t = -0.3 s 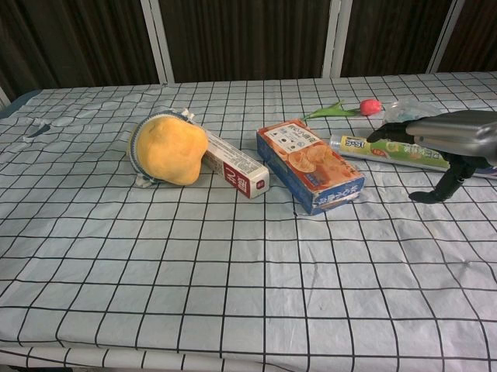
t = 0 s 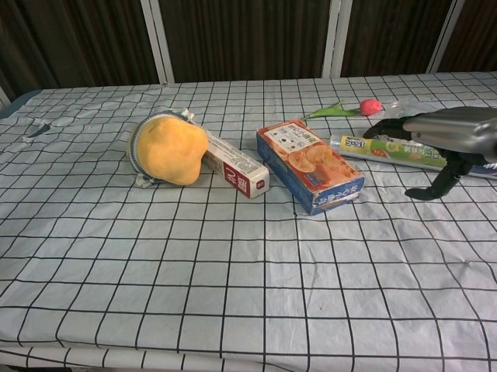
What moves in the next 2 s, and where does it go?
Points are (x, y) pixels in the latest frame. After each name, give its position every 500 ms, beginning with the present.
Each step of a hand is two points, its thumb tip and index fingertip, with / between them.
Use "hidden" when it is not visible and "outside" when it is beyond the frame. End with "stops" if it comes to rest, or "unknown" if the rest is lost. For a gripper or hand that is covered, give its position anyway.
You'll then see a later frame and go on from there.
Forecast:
robot hand: (406, 193)/(364, 136) (393, 172)/(353, 131) (383, 173)/(344, 146) outside outside

